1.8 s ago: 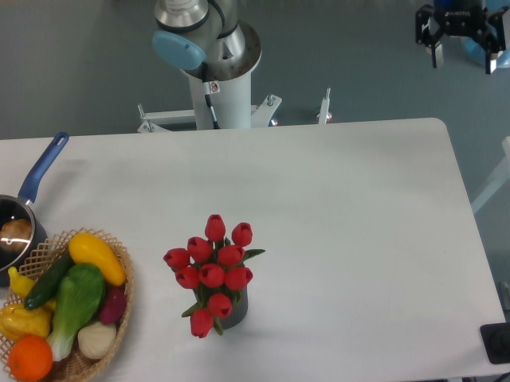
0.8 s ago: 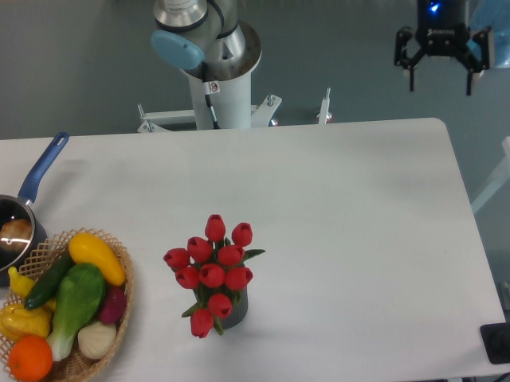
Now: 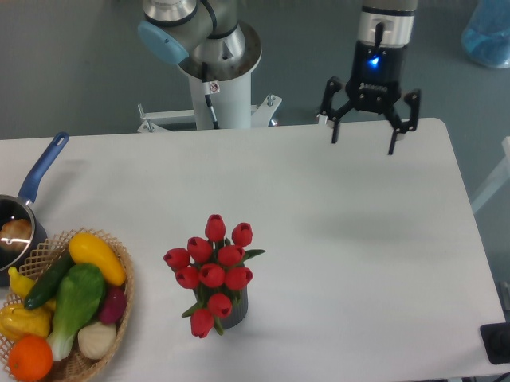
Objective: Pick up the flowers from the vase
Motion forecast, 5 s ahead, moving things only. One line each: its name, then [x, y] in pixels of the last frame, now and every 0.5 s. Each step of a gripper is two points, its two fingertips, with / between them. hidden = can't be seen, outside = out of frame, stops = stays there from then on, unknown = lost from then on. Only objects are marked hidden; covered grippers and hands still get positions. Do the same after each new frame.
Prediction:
gripper: [389, 152]/[338, 142] [351, 170]/[301, 152] [315, 190]/[268, 165] [288, 210]/[244, 181] [276, 229]/[235, 198] [266, 243]/[227, 212] [270, 257]/[230, 224] [266, 264]/[227, 231] [253, 270]/[215, 236] [241, 277]/[205, 242] [236, 279]/[200, 243]

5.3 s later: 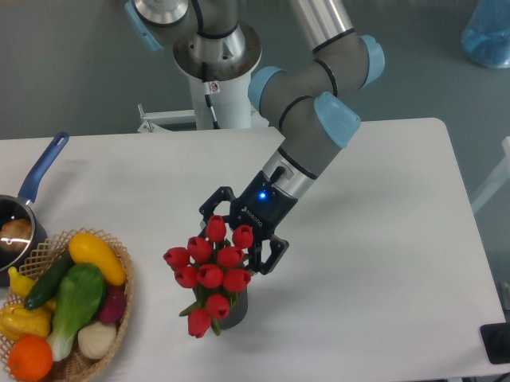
gripper: [235, 279]/[200, 243] [234, 280]/[198, 244] [231, 279]/[194, 242] [230, 279]/[193, 242] [234, 282]/[197, 245] [231, 285]/[195, 247] [230, 284]/[196, 248] [225, 283]/[199, 256] [223, 282]/[203, 261] [222, 280]/[207, 264] [230, 276]/[214, 260]

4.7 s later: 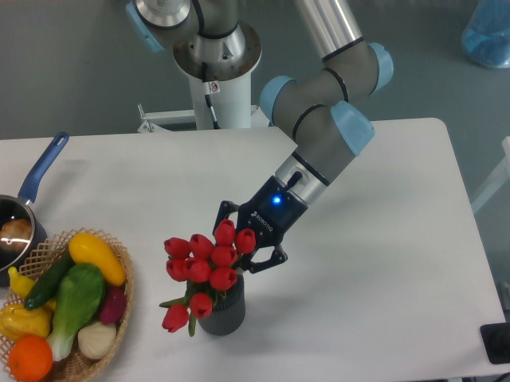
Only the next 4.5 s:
red tulip bouquet: [208, 275] [213, 268] [219, 261] [220, 252] [221, 240] [223, 221] [237, 183] [269, 163] [323, 154] [377, 145]
gripper: [225, 279]/[210, 264] [233, 272]/[217, 257] [234, 271]/[217, 254] [233, 264]/[216, 247] [234, 255]/[215, 238] [235, 236]/[216, 218] [248, 204]/[227, 185] [272, 185]/[250, 167] [372, 167]/[346, 153] [391, 163]/[365, 150]

